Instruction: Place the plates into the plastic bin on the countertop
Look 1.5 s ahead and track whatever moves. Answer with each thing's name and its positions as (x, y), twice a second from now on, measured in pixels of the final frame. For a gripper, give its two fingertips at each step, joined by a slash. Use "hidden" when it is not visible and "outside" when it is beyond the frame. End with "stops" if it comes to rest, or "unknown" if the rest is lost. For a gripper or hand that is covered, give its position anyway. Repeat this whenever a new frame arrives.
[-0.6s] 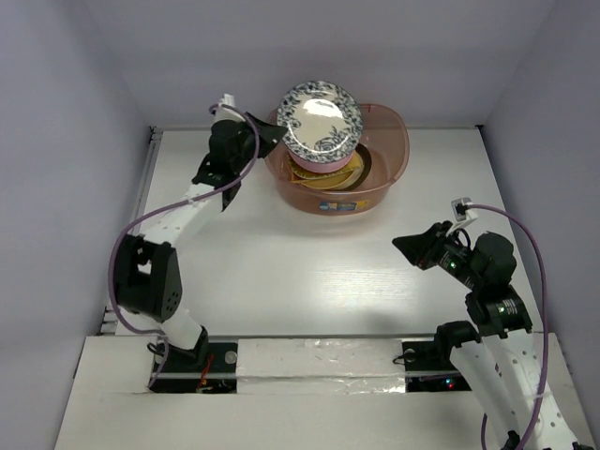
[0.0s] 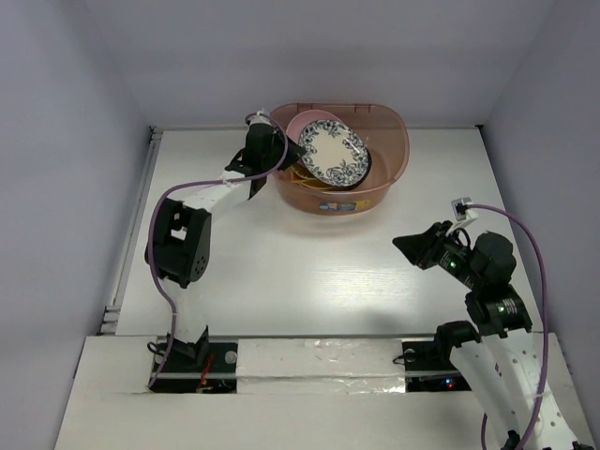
blue floral plate: (334, 153) (338, 160) stops
robot's left gripper: (301, 152)/(304, 149) (277, 129)/(301, 116) (250, 140)/(278, 134) (201, 186)/(231, 184)
robot's right gripper: (393, 239)/(395, 238) (394, 237)/(397, 236) (399, 228)/(412, 226) (418, 218)/(433, 216)

